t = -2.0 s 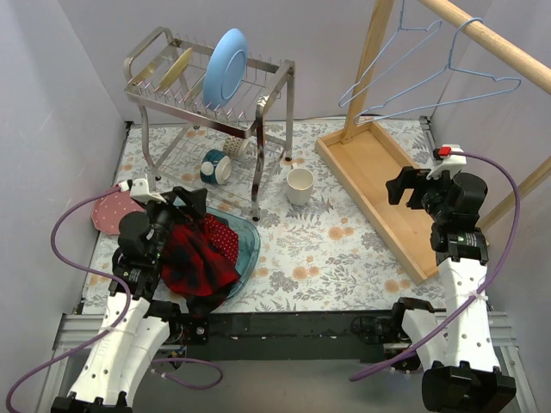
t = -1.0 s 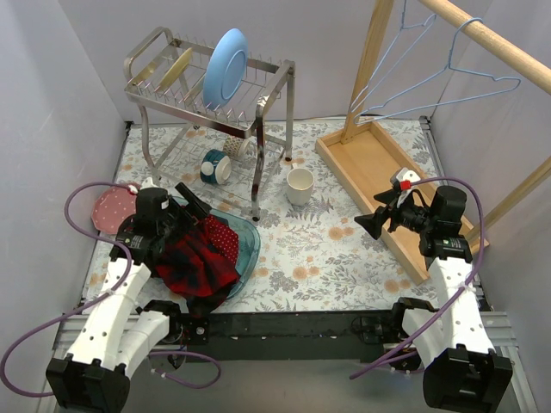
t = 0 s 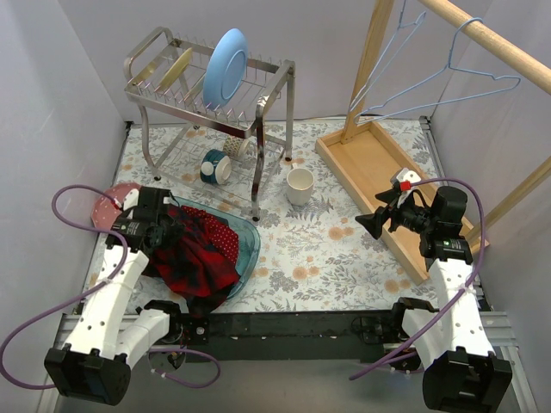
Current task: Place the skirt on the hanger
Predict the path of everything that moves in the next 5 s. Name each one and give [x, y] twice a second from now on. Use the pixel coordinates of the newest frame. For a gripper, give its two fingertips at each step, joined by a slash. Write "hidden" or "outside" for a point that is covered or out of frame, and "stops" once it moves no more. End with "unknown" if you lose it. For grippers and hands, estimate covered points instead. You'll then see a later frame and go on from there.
red plaid skirt: [192, 260] [183, 241] [235, 207] [289, 183] [324, 239] [322, 246] [324, 260] [321, 258] [318, 259] [314, 258] [321, 256]
robot's left gripper: [178, 234]/[179, 233] [188, 165]/[188, 165] [218, 98]/[218, 98] [327, 98]/[327, 98] [347, 179]/[347, 179] [319, 187]/[319, 187] [310, 290]/[312, 290] [293, 276]/[314, 285] [272, 263]/[297, 269] [256, 269]/[284, 272] [254, 278]/[281, 281]
robot's right gripper: [356, 216]/[375, 195] [356, 215]/[376, 195] [358, 214]/[378, 194] [361, 213]/[383, 194] [365, 209]/[389, 191] [364, 211]/[387, 194] [360, 218]/[380, 199] [342, 228]/[351, 202] [316, 224]/[326, 201] [333, 214]/[333, 214] [354, 223]/[354, 223]

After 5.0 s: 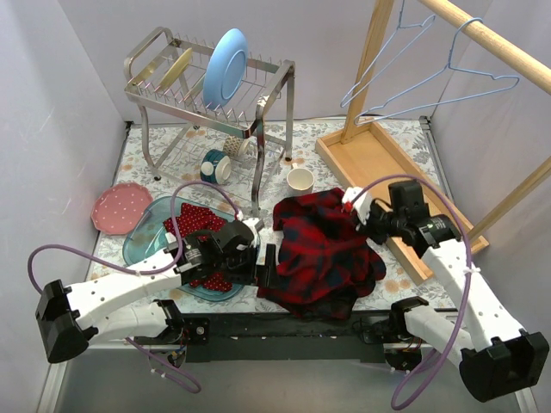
red plaid skirt: [322, 256] [328, 259] [330, 260] [330, 260] [321, 255] [305, 253] [310, 256] [310, 259] [310, 258] [309, 256] [309, 251]
robot's left gripper: [253, 282]/[280, 285] [267, 254]/[294, 257] [290, 248]/[317, 254] [295, 256]/[303, 257] [290, 225]/[290, 225] [275, 296]/[277, 296] [269, 278]/[287, 281] [258, 267]/[285, 263] [264, 270]/[280, 268] [264, 281]/[265, 281] [262, 276]/[262, 276]
robot's right gripper: [358, 230]/[358, 230] [375, 261]/[378, 251] [354, 228]/[366, 204] [337, 224]/[341, 217] [356, 179]/[356, 178] [370, 265]/[371, 262] [369, 243]/[379, 223] [336, 244]/[344, 225] [348, 245]/[358, 226] [365, 225]/[368, 221] [372, 209]/[372, 208]

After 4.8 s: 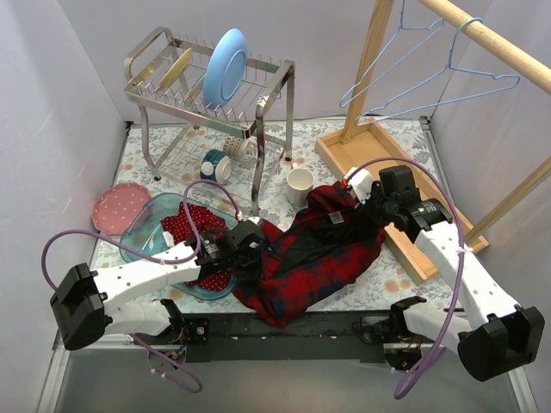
light blue wire hanger: [447, 81] [447, 81] [447, 81] [447, 81] [447, 81] [447, 81] [450, 81] [447, 88] [447, 90] [443, 87] [442, 92]
robot's left gripper: [263, 277]/[263, 277] [259, 252]/[259, 252] [255, 256]/[255, 256] [271, 258]/[271, 258] [277, 253]/[277, 253] stops
robot's right gripper: [372, 211]/[372, 210] [381, 198]/[382, 198] [389, 210]/[392, 208] [373, 216]/[385, 200] [379, 160]/[401, 144] [402, 103]/[428, 106] [394, 87]/[419, 95] [420, 100]/[442, 107] [425, 105]/[440, 109] [431, 93]/[436, 95] [434, 92]/[434, 92]

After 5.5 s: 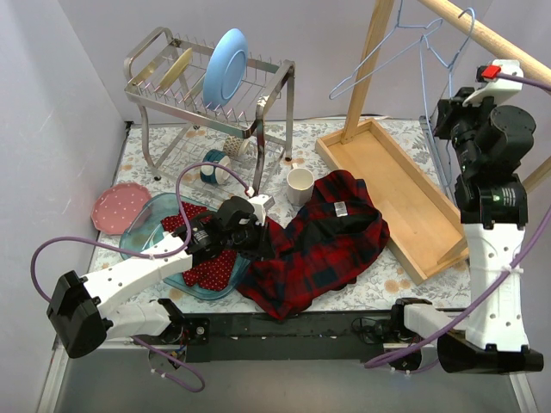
red plaid skirt: [315, 246] [315, 246] [314, 244] [311, 241] [310, 239] [308, 237] [307, 241] [306, 244] stops
light blue wire hanger: [443, 99] [410, 157] [366, 199] [336, 219] [326, 223] [319, 224] [321, 221] [321, 215] [321, 211] [318, 214] [316, 218]
robot's left gripper: [275, 255]/[275, 255] [274, 255]/[274, 255] [266, 246]/[266, 246] [255, 228]/[255, 228] [253, 221]/[253, 221] [259, 207]/[259, 207] [262, 211]/[262, 211] [274, 216]/[277, 217] [251, 204]/[277, 219] [243, 210]/[261, 239] [252, 214]/[263, 239]
robot's right gripper: [442, 100]/[443, 100] [413, 158]/[414, 158] [385, 207]/[385, 207] [369, 226]/[369, 226] [360, 219]/[360, 219] [345, 224]/[345, 224] [331, 211]/[331, 211] [328, 209]/[328, 208] [324, 210]/[324, 210] [320, 214]/[320, 214] [320, 217]/[320, 217]

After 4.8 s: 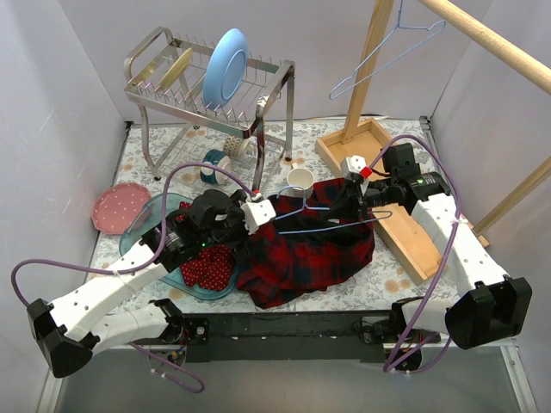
light blue wire hanger: [316, 217] [317, 220] [318, 222] [308, 222] [299, 217] [294, 211] [293, 209] [297, 212] [304, 213] [310, 209] [310, 203]
robot's left gripper: [248, 216]/[261, 243] [258, 219]/[264, 235] [268, 238]/[268, 238] [261, 236]/[261, 237] [255, 241]/[255, 242] [254, 239]/[254, 240] [254, 238]/[254, 239] [255, 241]/[256, 242] [261, 241]/[261, 242] [264, 235]/[265, 236] [261, 223]/[261, 224]
robot's right gripper: [320, 216]/[320, 215] [320, 220]/[320, 220] [321, 221]/[321, 220] [323, 230]/[320, 202] [370, 182]/[394, 162] [360, 223]/[375, 211] [352, 234]/[361, 226] [372, 210]/[372, 210] [381, 186]/[381, 186] [382, 183]/[382, 183] [385, 177]/[385, 177]

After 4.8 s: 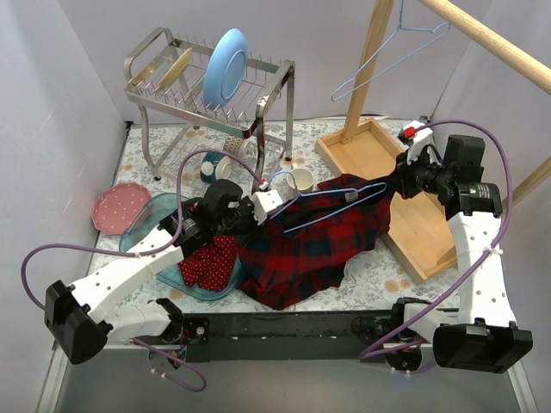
red plaid skirt: [311, 240] [309, 239] [308, 238] [310, 237] [302, 241] [301, 239] [307, 244] [312, 247] [333, 243] [341, 239] [340, 240]
light blue wire hanger: [311, 206] [309, 200] [315, 205] [318, 206] [312, 207] [317, 205] [317, 216] [318, 223] [328, 213] [335, 203] [335, 203]
robot's left gripper: [264, 229]/[264, 230] [258, 222]/[259, 223] [264, 224]/[264, 225] [265, 221]/[266, 222] [258, 215]/[259, 216] [265, 219]/[266, 220] [263, 223]/[263, 224] [265, 226]/[265, 227] [244, 200]/[261, 233] [245, 185]/[270, 210] [271, 191]/[293, 203]
robot's right gripper: [385, 178]/[385, 178] [385, 177]/[385, 177] [375, 179]/[375, 179] [358, 184]/[358, 184] [353, 243]/[353, 243] [357, 230]/[360, 202] [349, 226]/[349, 201] [335, 236]/[335, 235] [357, 213]/[358, 210] [366, 210]/[367, 207] [363, 212]/[363, 210]

